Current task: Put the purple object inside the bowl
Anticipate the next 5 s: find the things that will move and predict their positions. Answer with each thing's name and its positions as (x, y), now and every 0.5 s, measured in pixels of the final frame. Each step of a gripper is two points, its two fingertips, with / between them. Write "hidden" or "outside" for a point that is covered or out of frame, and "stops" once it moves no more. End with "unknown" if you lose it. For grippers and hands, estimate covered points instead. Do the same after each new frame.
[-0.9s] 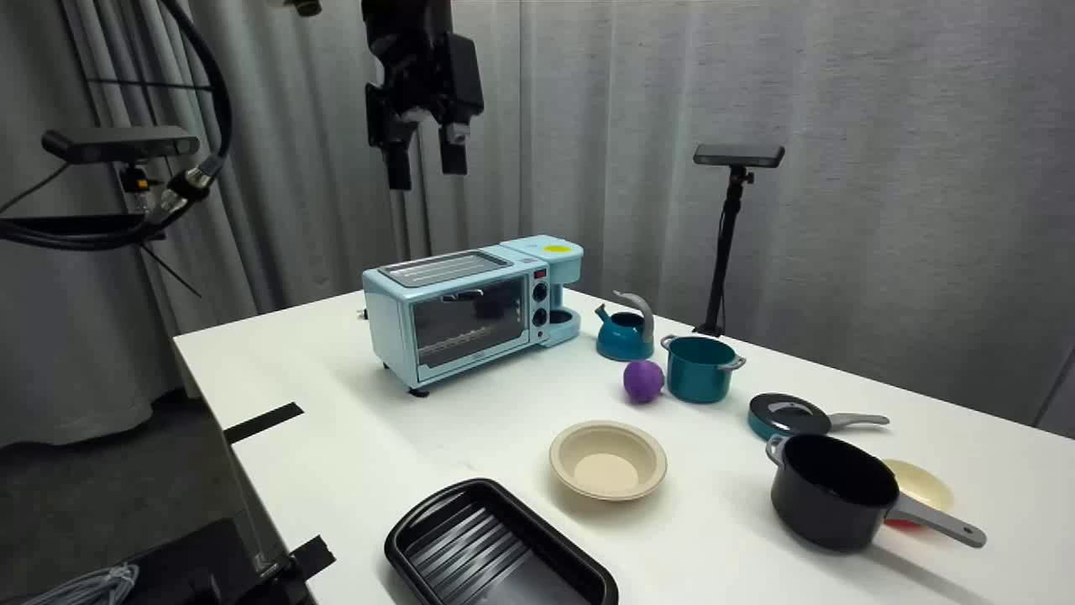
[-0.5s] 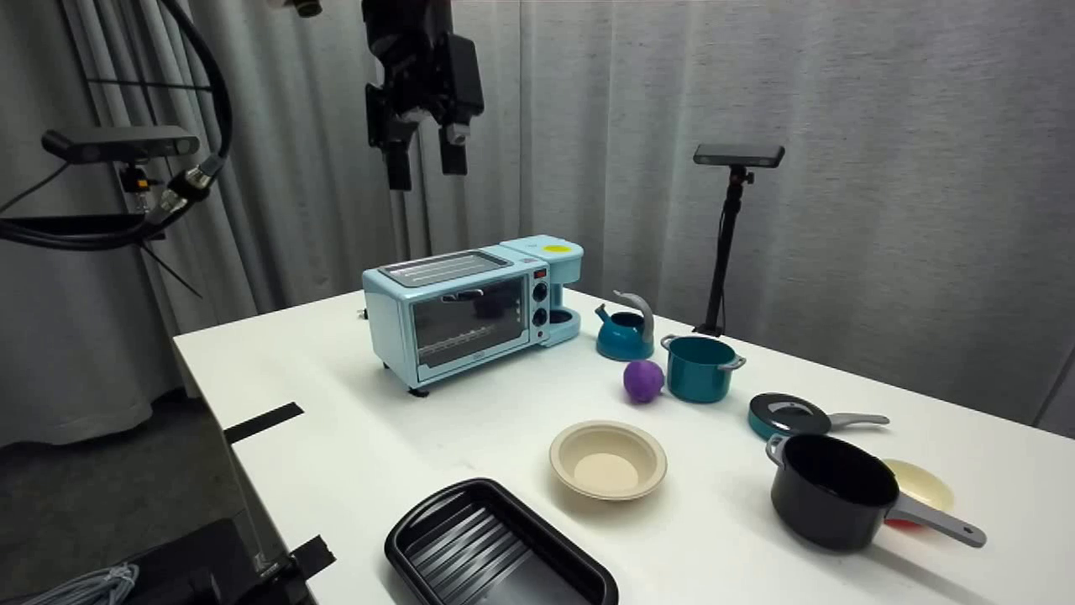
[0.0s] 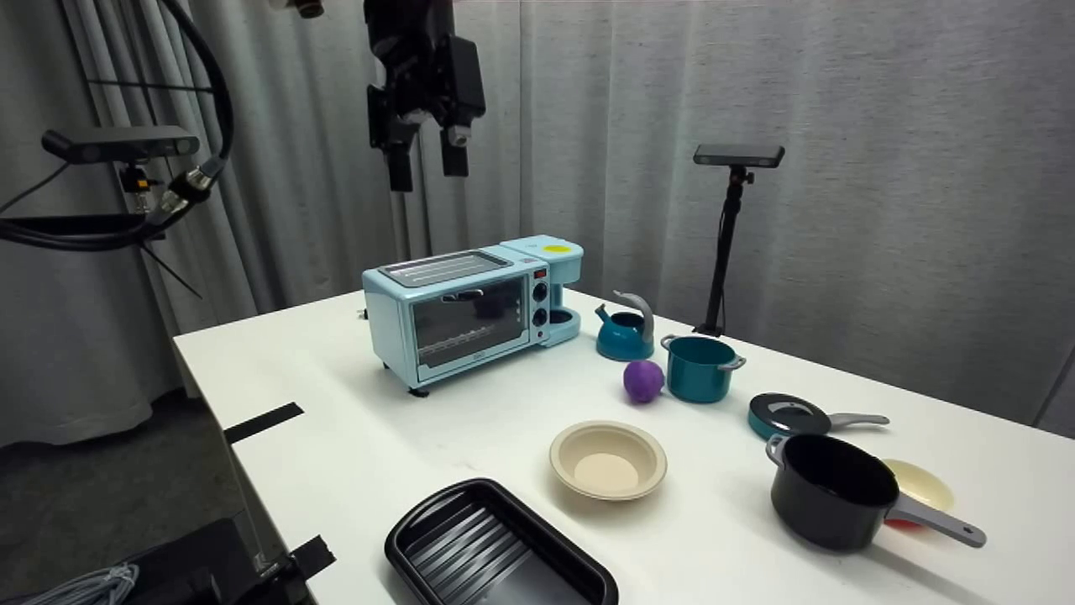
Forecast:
purple ball-shaped toy: (643, 382) (643, 382) (643, 382) (643, 382) (643, 382) (643, 382) (649, 384) (653, 380) (660, 350) (651, 322) (626, 339)
gripper: (453, 177)/(403, 191) (508, 199)/(457, 206) (580, 245)/(531, 242) (604, 285)/(566, 275) (644, 330)/(609, 316) (652, 369)/(618, 355) (643, 379)/(612, 366) (655, 397)/(636, 389) (660, 366)/(652, 363) (662, 319)/(654, 316) (611, 354)/(603, 350)

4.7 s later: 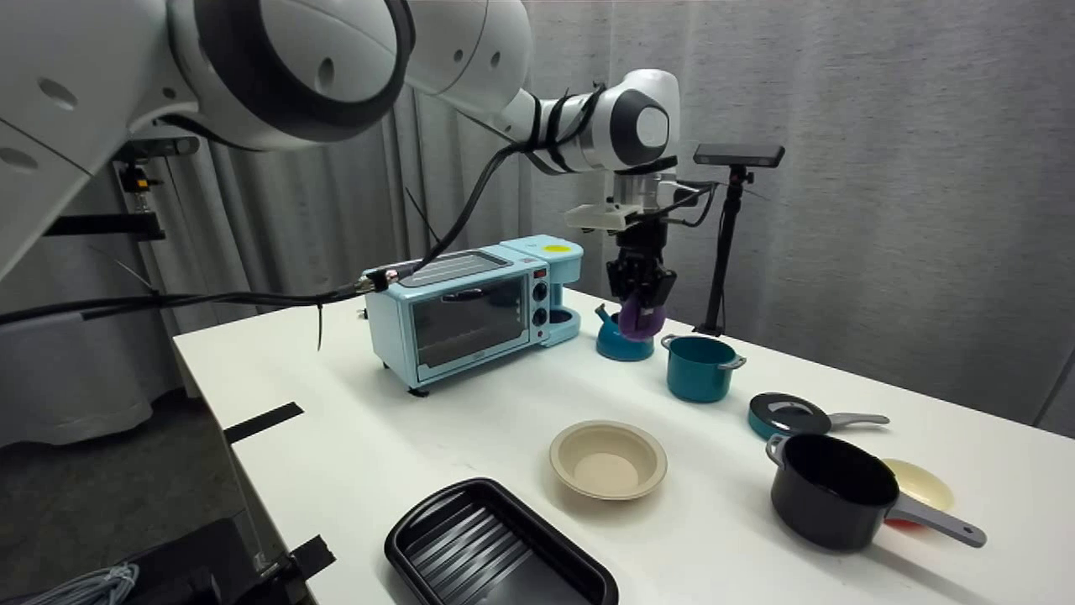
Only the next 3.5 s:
purple ball-shaped toy: (640, 316) (613, 359) (586, 402) (592, 430) (601, 448) (608, 465) stops
gripper: (640, 329)/(632, 326) (591, 375)/(583, 371) (582, 413)/(574, 408) (587, 443)/(580, 437) (595, 461)/(585, 450) (620, 455)/(596, 428) (638, 420)/(612, 393) (645, 402)/(619, 375)

